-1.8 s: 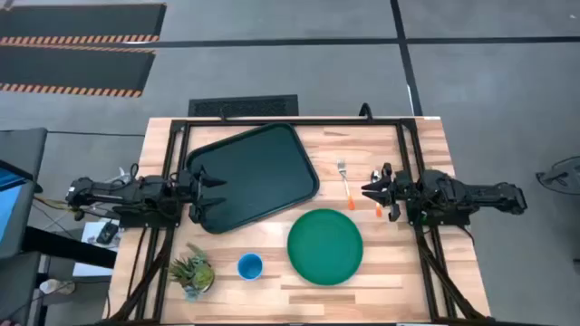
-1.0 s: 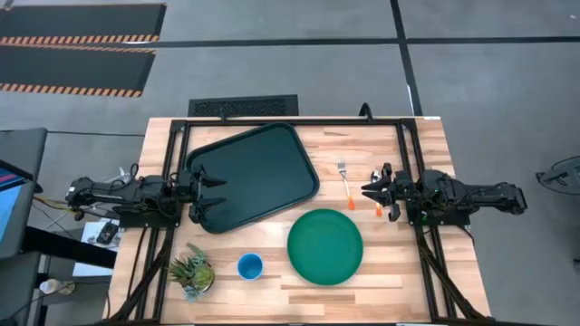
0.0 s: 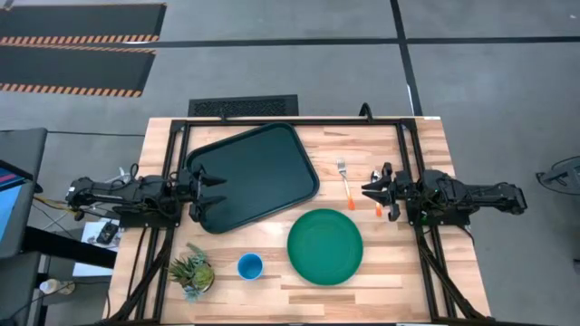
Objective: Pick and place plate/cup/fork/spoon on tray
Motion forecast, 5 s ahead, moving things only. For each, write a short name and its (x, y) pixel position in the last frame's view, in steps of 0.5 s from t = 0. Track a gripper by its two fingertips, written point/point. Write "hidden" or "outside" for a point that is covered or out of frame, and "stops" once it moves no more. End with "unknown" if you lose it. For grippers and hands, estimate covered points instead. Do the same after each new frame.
blue cup: (250, 266) (250, 266) (250, 266) (250, 266) (250, 266) (249, 260) (245, 247) (241, 234) (233, 205) (221, 183) (208, 161)
robot's left gripper: (225, 182)/(225, 197) (224, 177)/(223, 190) (222, 177)/(218, 189) (240, 212)/(241, 226) (250, 238)/(252, 254) (249, 236)/(250, 252) (248, 244)/(248, 246) (244, 234)/(244, 234) (219, 152)/(219, 152) (199, 139)/(199, 139) (196, 150)/(196, 150)
robot's right gripper: (362, 193)/(362, 187) (372, 174)/(370, 170) (369, 175)/(368, 171) (367, 176)/(366, 172) (365, 178)/(364, 174) stops

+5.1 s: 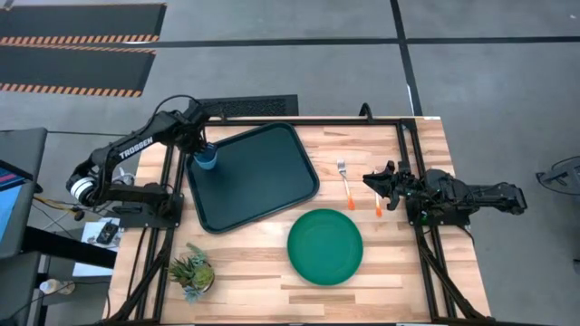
robot's left gripper: (196, 150)/(196, 150) (197, 149)/(197, 149) (198, 148)/(198, 148) (196, 147)/(198, 148) (192, 148)/(201, 149) (190, 147)/(203, 150) (189, 136)/(202, 139) (204, 137)/(209, 142) (201, 142)/(201, 146) (279, 173)/(278, 182) (282, 236)/(290, 242)
robot's right gripper: (363, 181)/(363, 177) (363, 181)/(363, 177) (363, 181)/(363, 177) (363, 181)/(363, 177) (363, 181)/(363, 176) (363, 183)/(362, 175) (359, 185)/(360, 179) (353, 176)/(357, 168) (349, 186)/(355, 179) (344, 188)/(349, 181) (344, 187)/(350, 180)

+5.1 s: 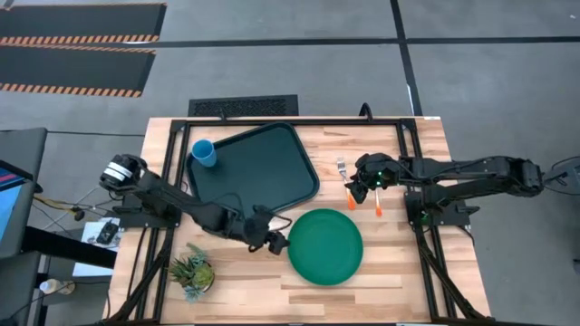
green plate: (325, 246) (325, 246) (326, 246) (323, 255) (326, 260) (289, 221) (261, 200) (247, 192) (238, 189) stops
robot's left gripper: (279, 238)/(288, 243) (281, 240)/(291, 242) (289, 239)/(294, 240) (289, 242)/(289, 242) (293, 244)/(293, 244) (252, 209)/(252, 209) (226, 204)/(226, 204) (214, 203)/(214, 203) (207, 201)/(208, 201) (204, 204)/(205, 203) (203, 204)/(210, 203)

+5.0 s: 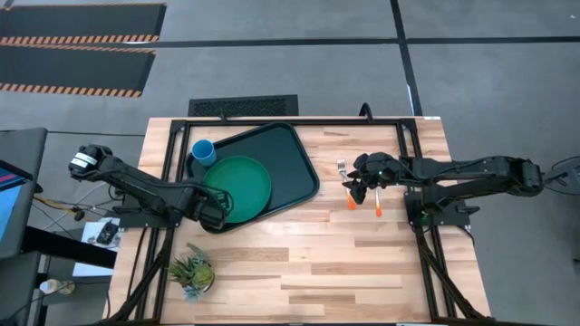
orange-handled fork: (346, 185) (346, 185) (346, 184) (345, 182) (341, 175) (338, 168) (321, 161) (286, 165) (284, 165) (286, 170) (288, 171)
robot's left gripper: (203, 204)/(210, 203) (233, 191)/(240, 192) (247, 188)/(254, 190) (247, 186)/(253, 187) (247, 186)/(253, 187) (247, 184)/(253, 186) (246, 185)/(253, 188) (245, 188)/(251, 192) (243, 192)/(249, 196) stops
robot's right gripper: (342, 185)/(347, 177) (350, 178)/(358, 172) (345, 180)/(353, 173) (340, 182)/(348, 175) (343, 184)/(347, 181) (344, 179)/(344, 179) (316, 160)/(316, 160) (285, 162)/(285, 162) (283, 164)/(283, 164) (286, 169)/(286, 168) (287, 172)/(288, 172)

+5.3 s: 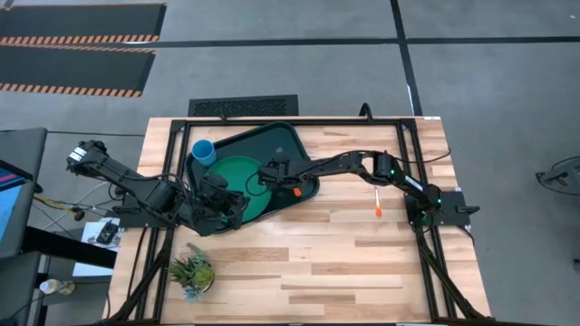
orange-handled spoon: (377, 193) (377, 193) (377, 193) (377, 193) (377, 193) (377, 193) (374, 193) (371, 194) (367, 197) (346, 189) (314, 166)
robot's right gripper: (286, 173)/(289, 171) (283, 173)/(291, 170) (293, 165)/(301, 160) (351, 189)/(359, 185) (367, 196)/(377, 194) (366, 192)/(376, 190) (368, 190)/(378, 189) (369, 192)/(373, 191) (367, 193)/(367, 193) (344, 186)/(344, 186) (310, 164)/(310, 164)

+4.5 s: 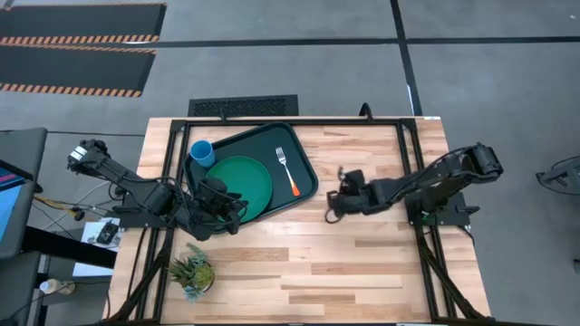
orange-handled spoon: (346, 189) (314, 166) (300, 164) (300, 167) stops
robot's left gripper: (242, 196)/(247, 201) (242, 195)/(247, 201) (242, 195)/(247, 201) (241, 195)/(246, 200) (241, 194)/(246, 200) (238, 191)/(244, 196) (211, 163)/(214, 169) (221, 191)/(221, 198) (204, 182)/(202, 191) (213, 192)/(211, 199) (221, 200)/(220, 208)
robot's right gripper: (344, 186)/(344, 186) (310, 164)/(310, 164) (297, 162)/(297, 162) (298, 166)/(298, 166) (296, 167)/(299, 166) (293, 159)/(298, 156) (323, 143)/(327, 137) (344, 170)/(345, 165) (383, 163)/(383, 159) (369, 171)/(370, 167) (365, 178)/(366, 174)

